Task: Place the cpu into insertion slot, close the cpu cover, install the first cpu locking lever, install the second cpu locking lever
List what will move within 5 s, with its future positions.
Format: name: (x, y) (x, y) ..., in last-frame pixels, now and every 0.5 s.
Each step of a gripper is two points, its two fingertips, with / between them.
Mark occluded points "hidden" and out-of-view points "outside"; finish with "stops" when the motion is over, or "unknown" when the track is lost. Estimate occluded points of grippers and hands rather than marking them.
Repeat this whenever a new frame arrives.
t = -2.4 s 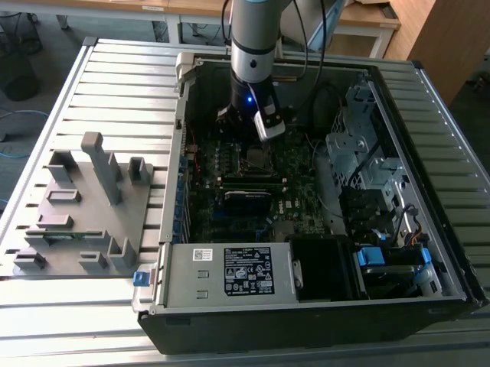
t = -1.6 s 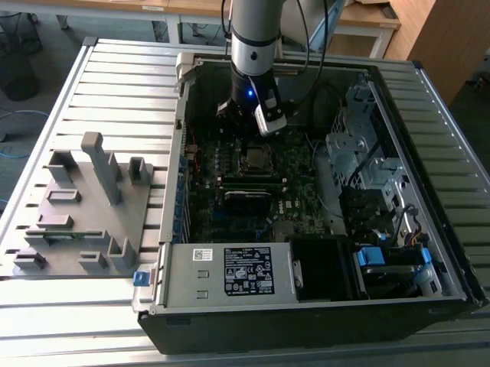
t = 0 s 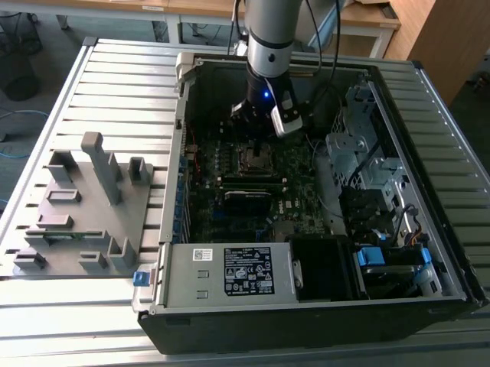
black robot gripper: (255, 156)/(259, 157) (256, 156)/(260, 157) (256, 155)/(260, 156) (256, 154)/(260, 155) (256, 154)/(260, 154) (256, 154)/(260, 154) (256, 153)/(259, 154) (255, 152)/(259, 153) (256, 148)/(260, 149) stops

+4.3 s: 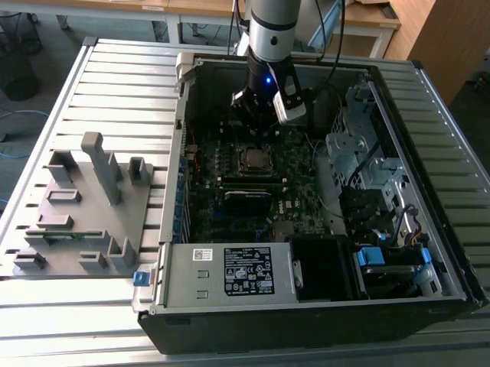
black robot gripper: (256, 145)/(260, 146) (256, 145)/(260, 146) (253, 145)/(256, 146) (247, 145)/(251, 146) (245, 144)/(249, 144) (244, 142)/(248, 142) (244, 139)/(248, 140) (242, 138)/(246, 139) (239, 138)/(243, 139) stops

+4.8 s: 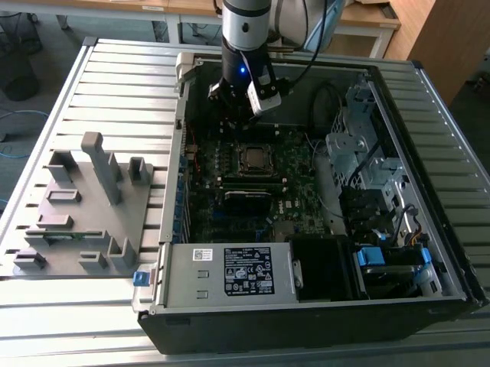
black robot gripper: (235, 138)/(239, 139) (235, 136)/(239, 137) (235, 135)/(239, 135) (235, 135)/(239, 135) (233, 134)/(237, 134) (231, 133)/(235, 133) (229, 131)/(233, 132) (227, 130)/(231, 131) (224, 129)/(228, 130) (222, 127)/(226, 128) (221, 126)/(225, 127)

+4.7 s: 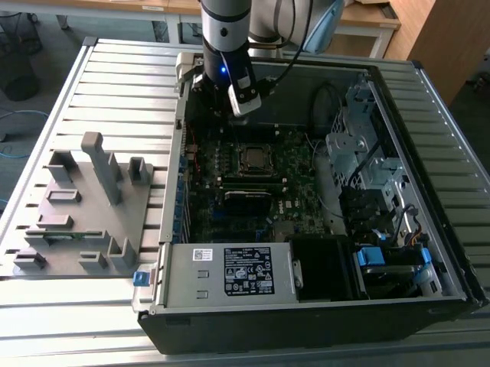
metal CPU locking lever: (235, 135) (235, 135) (235, 135) (235, 135) (235, 135) (235, 135) (235, 135) (238, 133) (244, 132) (249, 133) (252, 135)
black robot gripper: (221, 127)/(225, 128) (221, 126)/(225, 127) (221, 125)/(225, 126) (221, 124)/(225, 125) (221, 124)/(225, 125) (221, 125)/(225, 125) (225, 124)/(228, 125) (229, 123)/(233, 124) (236, 123)/(240, 124) (239, 123)/(243, 124) (241, 124)/(245, 125)

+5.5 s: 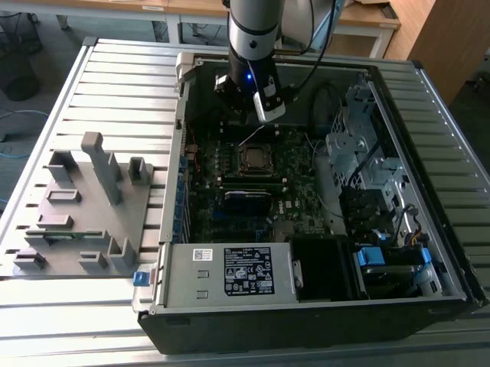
black robot gripper: (241, 124)/(245, 125) (241, 126)/(245, 127) (243, 128)/(247, 129) (246, 130)/(250, 131) (246, 133)/(250, 133) (245, 135)/(249, 135) (245, 136)/(249, 137) stops

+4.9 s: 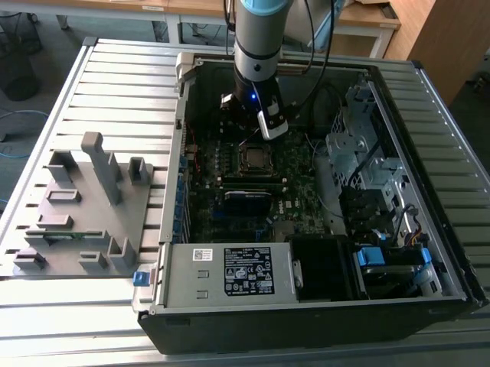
black robot gripper: (245, 139)/(249, 140) (247, 140)/(251, 140) (249, 140)/(252, 141) (250, 140)/(254, 141) (251, 141)/(255, 141) (252, 141)/(255, 142) stops

